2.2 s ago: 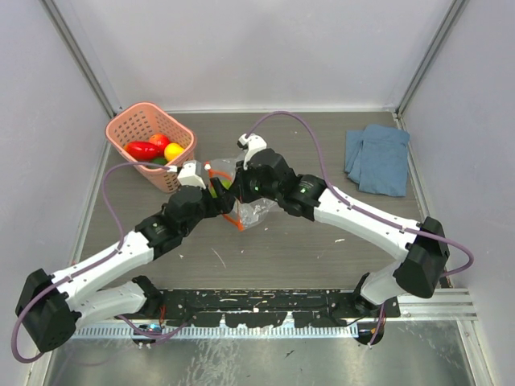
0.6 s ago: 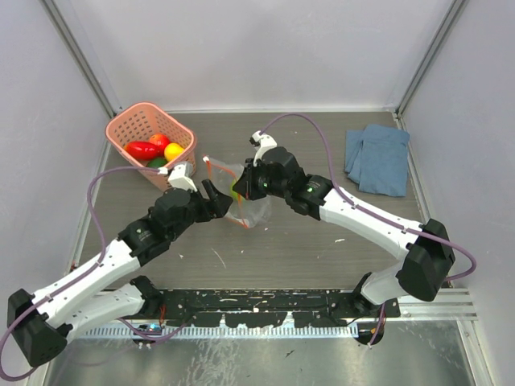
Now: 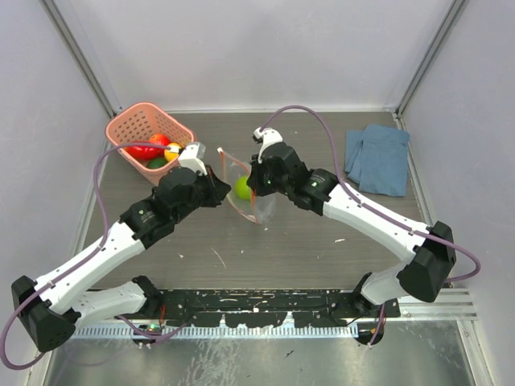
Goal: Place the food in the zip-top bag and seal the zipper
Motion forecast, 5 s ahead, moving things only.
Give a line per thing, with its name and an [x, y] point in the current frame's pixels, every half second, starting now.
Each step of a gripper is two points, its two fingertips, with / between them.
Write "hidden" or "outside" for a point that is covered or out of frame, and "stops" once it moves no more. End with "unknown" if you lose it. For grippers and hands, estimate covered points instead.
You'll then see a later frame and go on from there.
clear zip-top bag with orange zipper: [248, 187] [264, 181] [259, 185] [258, 179] [268, 186] [273, 189] [287, 188] [302, 187] [296, 186] [305, 184] [302, 183]
green apple: [245, 187] [266, 183] [254, 190] [246, 180] [260, 196] [266, 203] [285, 201] [307, 198] [295, 197] [305, 195] [302, 196]
robot's left gripper: [229, 186]/[230, 186] [226, 181]/[243, 181] [237, 187]/[240, 187] [238, 176]/[239, 176] [256, 184]/[256, 184] [261, 188]/[262, 188] [256, 183]/[262, 185] [235, 169]/[253, 173] [172, 155]/[198, 150] [147, 153]/[171, 141] [152, 154]/[174, 142]
robot's right gripper: [249, 182]/[250, 182] [264, 170]/[265, 170] [265, 174]/[266, 173] [288, 169]/[289, 169] [293, 170]/[297, 169] [299, 170]/[301, 169] [306, 168]/[306, 168] [311, 166]/[311, 166] [311, 165]/[312, 165] [308, 164]/[309, 164] [306, 167]/[307, 167]

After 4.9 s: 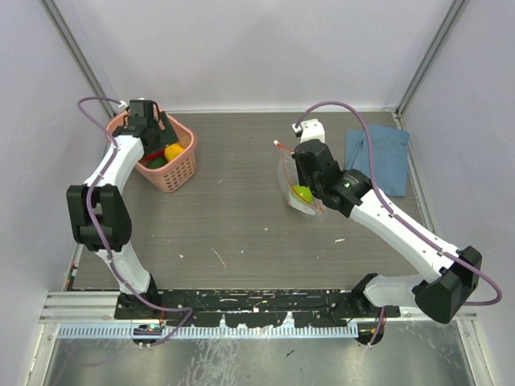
clear zip-top bag with orange zipper: [302, 183] [304, 183] [304, 183] [303, 183] [302, 183] [300, 182] [291, 178] [289, 180] [285, 179] [284, 179] [291, 181]
green apple: [302, 195] [300, 198] [300, 198] [300, 198] [300, 198] [300, 195] [291, 192] [288, 193] [285, 192] [283, 193] [298, 191]
yellow pear: [175, 153] [175, 153] [172, 156] [167, 148] [164, 146] [166, 142] [191, 148] [225, 153] [253, 151] [265, 157] [271, 171]
robot's left gripper: [151, 153]/[174, 141] [156, 156]/[177, 145] [159, 158]/[179, 148] [159, 153]/[174, 146] [153, 146]/[169, 139] [153, 143]/[169, 135] [179, 149]/[194, 143] [217, 155]/[230, 152] [243, 149]/[255, 148] [260, 153]/[271, 152] [260, 172]/[273, 171]
robot's right gripper: [306, 167]/[307, 167] [304, 168]/[305, 168] [302, 169]/[303, 168] [301, 169]/[302, 168] [300, 169]/[300, 169] [294, 169]/[295, 169] [297, 160]/[298, 160] [295, 162]/[295, 162] [291, 158]/[292, 158] stops

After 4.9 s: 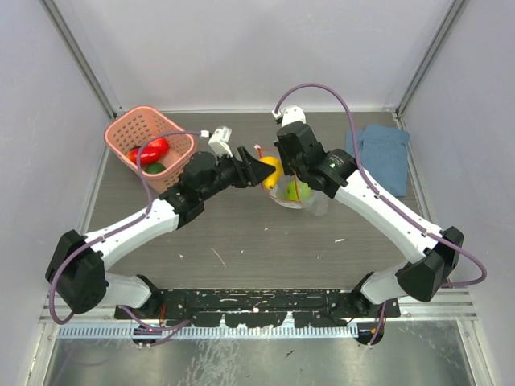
clear zip-top bag with orange zipper: [292, 181] [285, 183] [283, 184] [283, 187] [283, 190] [282, 188] [280, 187] [280, 186] [260, 193] [261, 197] [266, 192]
green apple: [299, 191] [291, 192] [291, 191] [294, 194] [293, 197] [294, 197] [295, 197] [294, 197] [250, 214] [256, 220] [265, 214]
yellow pear: [270, 170] [273, 176] [272, 174] [274, 183] [276, 192] [275, 192] [274, 191] [273, 192] [238, 197] [242, 202] [255, 195]
robot's left gripper: [260, 169]/[273, 168] [262, 174]/[278, 175] [257, 168]/[275, 170] [259, 166]/[281, 168] [255, 168]/[279, 170] [236, 169]/[262, 171] [230, 190]/[251, 191] [252, 194]/[253, 194] [263, 177]/[264, 177] [258, 181]/[259, 181] [250, 181]/[251, 182]
robot's right gripper: [289, 158]/[290, 158] [285, 160]/[286, 160] [281, 164]/[281, 164] [277, 169]/[278, 169] [278, 171]/[278, 171] [277, 169]/[278, 169] [276, 169]/[277, 169] [277, 169]/[278, 169] [288, 169]/[289, 169] [287, 172]/[288, 172] [296, 165]/[297, 165]

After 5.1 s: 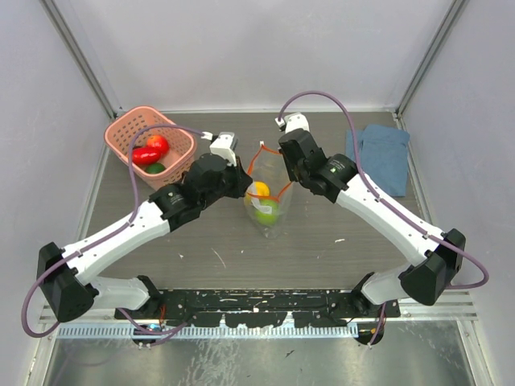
clear zip-top bag with orange zipper: [268, 191] [274, 190] [284, 187] [289, 185] stops
green apple: [267, 211] [275, 210] [286, 208] [293, 203] [299, 200] stops
yellow pear: [258, 193] [269, 191] [276, 189] [283, 186] stops
robot's left gripper: [250, 179]/[251, 179] [248, 176]/[252, 177] [231, 166]/[247, 168] [183, 150]/[206, 150] [144, 139]/[170, 132] [128, 136]/[155, 131] [129, 151]/[156, 147] [133, 153]/[158, 149] [133, 146]/[159, 141] [132, 157]/[159, 154] [133, 156]/[159, 153]

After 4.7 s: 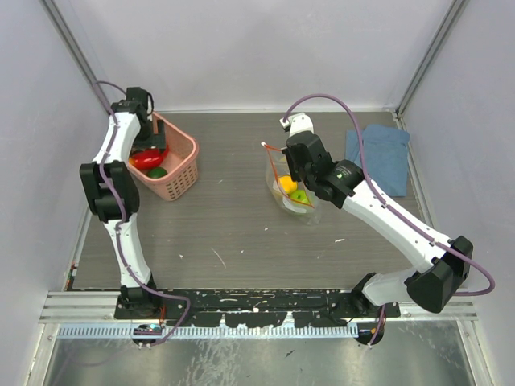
clear zip-top bag with orange zipper: [291, 184] [291, 184] [289, 185] [287, 186] [288, 186] [288, 186] [289, 185] [290, 182] [287, 179] [282, 180] [280, 184]
green apple: [299, 200] [298, 200] [297, 201] [295, 203] [296, 203] [296, 203] [297, 202] [298, 198] [295, 194] [289, 196] [285, 201]
yellow pear: [286, 185] [286, 185] [282, 187] [280, 188] [282, 188] [282, 188] [283, 187] [284, 184] [281, 179] [276, 180] [273, 185]
red pepper: [147, 159] [146, 161] [144, 164] [142, 165] [142, 163] [139, 160] [140, 156] [155, 151] [187, 151] [220, 154] [255, 161]
round red tomato: [158, 150] [153, 151] [150, 152] [150, 152] [149, 152] [149, 153] [147, 154] [146, 154] hidden [146, 154] [146, 154]
dark purple fruit: [137, 156] [136, 158] [135, 160] [134, 162] [134, 162] hidden hidden [133, 166] hidden [133, 166] [133, 166]
robot's left gripper: [132, 156]/[159, 154] [136, 155]/[157, 154] [127, 153]/[155, 155] [129, 158]/[155, 166] [133, 159]/[157, 168] [138, 161]/[153, 166] [131, 144]/[149, 147] [148, 144]/[166, 143] [177, 144]/[191, 140] [216, 150]/[227, 150] [247, 155]/[258, 157]

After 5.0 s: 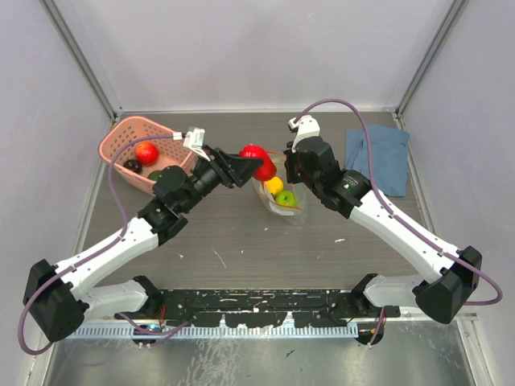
clear zip-top bag with orange zipper: [280, 184] [283, 184] [288, 184] [286, 183] [285, 183] [285, 183] [284, 183] [267, 187] [263, 193] [269, 188] [272, 189]
green apple: [285, 201] [288, 198] [297, 195] [299, 192] [297, 193] [297, 196] [295, 196] [261, 211] [252, 217] [266, 212] [271, 209]
yellow pear: [273, 186] [276, 183] [282, 178] [281, 176] [279, 178] [279, 181] [277, 182] [247, 192] [241, 197] [261, 190] [264, 188]
red pepper: [258, 162] [266, 169] [277, 185] [282, 194] [282, 198] [282, 200] [282, 201] [267, 203] [263, 206] [275, 191] [282, 191]
robot's left gripper: [250, 156]/[260, 158] [257, 162]/[268, 163] [273, 180]/[285, 181] [276, 188]/[289, 188] [272, 193]/[291, 193] [247, 182]/[270, 183] [251, 189]/[266, 190] [267, 176]/[267, 176] [262, 182]/[263, 182] [254, 180]/[254, 181] [251, 182]/[252, 182]
robot's right gripper: [286, 164]/[287, 163] [286, 163]/[287, 163] [286, 162]/[287, 162] [286, 162]/[286, 162] [286, 163]/[286, 162] [286, 162]/[286, 162] [285, 163]/[286, 162] [291, 163]/[292, 163] [291, 171]/[292, 171] [292, 159]/[293, 159] [297, 161]/[298, 161]

